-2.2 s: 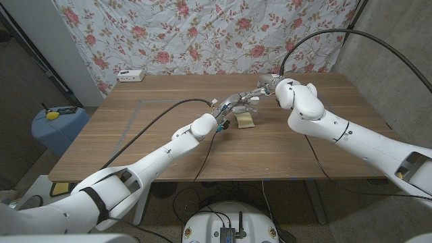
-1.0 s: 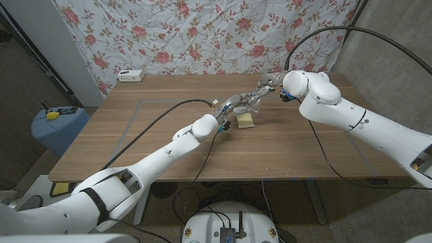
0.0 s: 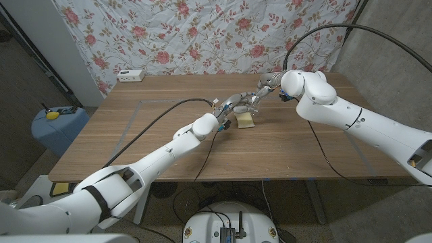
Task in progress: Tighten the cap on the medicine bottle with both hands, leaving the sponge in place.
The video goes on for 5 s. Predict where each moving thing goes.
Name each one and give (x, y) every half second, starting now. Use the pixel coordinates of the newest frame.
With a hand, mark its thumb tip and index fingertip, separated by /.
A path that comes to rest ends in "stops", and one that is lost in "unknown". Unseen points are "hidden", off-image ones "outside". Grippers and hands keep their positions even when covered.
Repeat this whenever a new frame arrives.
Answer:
right robot hand: (254, 103)/(256, 95) (254, 103)/(256, 95) (254, 103)/(256, 95) (254, 103)/(256, 95) (253, 103)/(258, 95) (252, 102)/(259, 96) (251, 100)/(260, 97) stops

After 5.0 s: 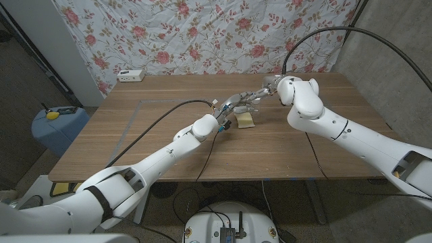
right robot hand: (250, 97)/(261, 95) (252, 100)/(259, 94) (254, 102)/(258, 94) (256, 103)/(256, 95) (257, 103)/(255, 95) (257, 103)/(255, 95) (257, 103)/(256, 95) (255, 103)/(257, 95) (253, 103)/(259, 96) (252, 101)/(261, 97) (251, 100)/(263, 99)

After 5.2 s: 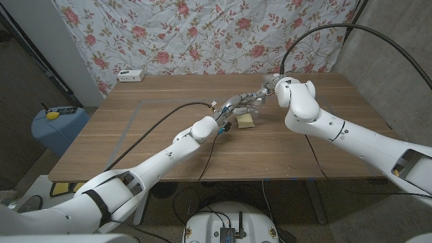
right robot hand: (250, 99)/(263, 101) (250, 98)/(263, 100) (250, 98)/(262, 97) (252, 99)/(260, 95) (254, 101)/(258, 95) (256, 103)/(257, 95) (256, 104)/(256, 96) (255, 104)/(256, 96) stops

